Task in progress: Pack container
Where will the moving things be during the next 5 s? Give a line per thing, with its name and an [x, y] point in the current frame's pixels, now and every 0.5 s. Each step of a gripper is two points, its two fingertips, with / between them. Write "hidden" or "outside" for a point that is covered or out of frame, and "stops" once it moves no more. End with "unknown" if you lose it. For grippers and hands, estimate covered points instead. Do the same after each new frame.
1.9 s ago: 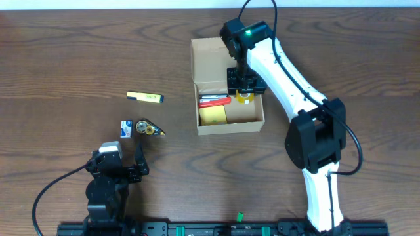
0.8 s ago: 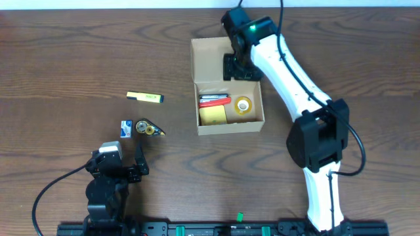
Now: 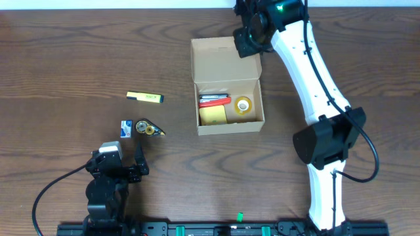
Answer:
robot's left gripper: [106, 147]/[139, 143] [106, 147]/[139, 143] [106, 147]/[139, 143] [106, 147]/[139, 143] [106, 147]/[139, 143] [106, 147]/[139, 143] [106, 147]/[139, 143] [103, 139]/[137, 136] [94, 123]/[130, 120] [106, 113]/[138, 112] [108, 126]/[138, 126]
robot's right gripper: [246, 48]/[246, 48] [240, 76]/[240, 76] [287, 93]/[287, 93] [297, 137]/[297, 137] [281, 142]/[307, 120] stops

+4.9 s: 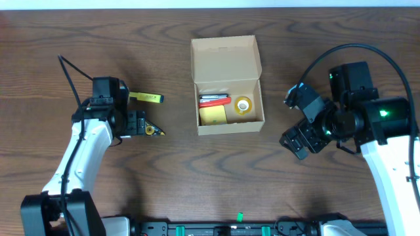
small blue and white staple box: [126, 129] [126, 129] [125, 130] [123, 131] [121, 132] [116, 123] hidden hidden hidden hidden hidden
robot's left gripper: [109, 125]/[139, 125] [100, 124]/[130, 123] [106, 128]/[133, 128] [111, 131]/[129, 131] [115, 131]/[123, 131] [114, 126]/[120, 126] [158, 82]/[164, 85] [216, 81]/[220, 86] [231, 95]/[234, 100] [242, 98]/[245, 104] [245, 103]/[247, 109]

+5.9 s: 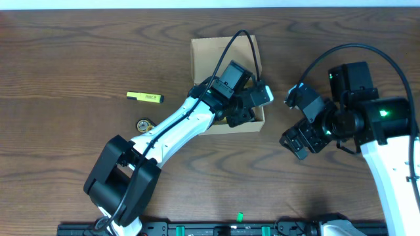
correction tape dispenser: [150, 127] [150, 127] [150, 127] [150, 127] [150, 127] [150, 128] [147, 131] [147, 108] [177, 70] [212, 79] [221, 102]
robot's left gripper: [246, 101]/[252, 115] [224, 63]/[239, 82] [130, 77]/[156, 72] [129, 133]/[148, 115] [138, 138]/[153, 121] [142, 137]/[154, 121] [143, 136]/[149, 126] [131, 109]/[139, 102] [182, 64]/[191, 68] [215, 81]/[221, 90] [218, 97]/[220, 106]

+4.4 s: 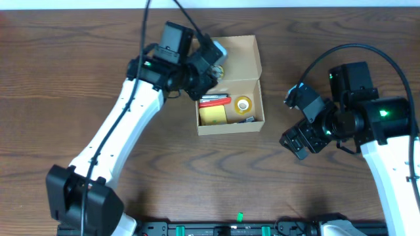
correction tape dispenser: [210, 73] [221, 100] [220, 107] [219, 113] [218, 116] stops
robot's left gripper: [207, 75]/[214, 83] [219, 96]/[222, 105] [219, 99]/[219, 109] [219, 108]/[220, 117] [216, 102]/[217, 119] [224, 39]/[230, 59] [130, 23]/[153, 24] [128, 58]/[154, 41] [140, 91]/[157, 68] [143, 104]/[158, 83] [143, 110]/[157, 89]

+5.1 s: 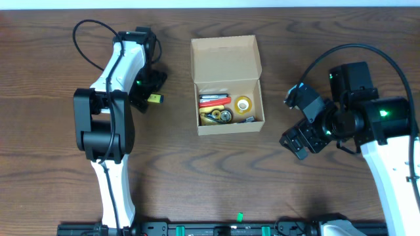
yellow highlighter: [145, 97] [145, 97] [146, 94] hidden hidden hidden [220, 96] stops
robot's left gripper: [143, 112]/[157, 91] [147, 103]/[156, 88] [150, 98]/[152, 94] [142, 78]/[146, 76] [187, 76]/[189, 81] [217, 87]/[216, 92] [221, 95]/[220, 100] [216, 91]/[215, 99] [217, 90]/[217, 99] [209, 51]/[210, 52] [142, 37]/[143, 37]

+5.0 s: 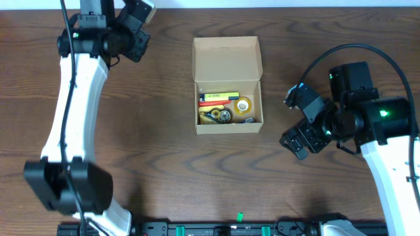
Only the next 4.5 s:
yellow highlighter: [220, 96] [220, 96] [220, 96] [220, 96] [220, 96] [219, 96] [218, 97] [217, 97] [217, 97] [211, 98]
cardboard box with hinged lid: [228, 85] [228, 85] [228, 85] [228, 85] [227, 85] [227, 84] [224, 82] [225, 84] [226, 88] [222, 95]
robot's left gripper: [142, 37]/[143, 37] [163, 47]/[163, 47] [177, 53]/[177, 53] [192, 60]/[193, 61] [195, 59]/[196, 59] [194, 58]/[194, 58] [196, 58]/[197, 58] [191, 46]/[192, 46] [191, 47]/[191, 47] [189, 55]/[189, 55]
robot's right gripper: [282, 142]/[308, 120] [282, 142]/[308, 120] [273, 130]/[298, 107] [299, 42]/[299, 42] [285, 55]/[285, 55] [250, 53]/[250, 53] [239, 44]/[239, 44] [247, 38]/[247, 38] [243, 46]/[243, 46] [228, 52]/[228, 52]

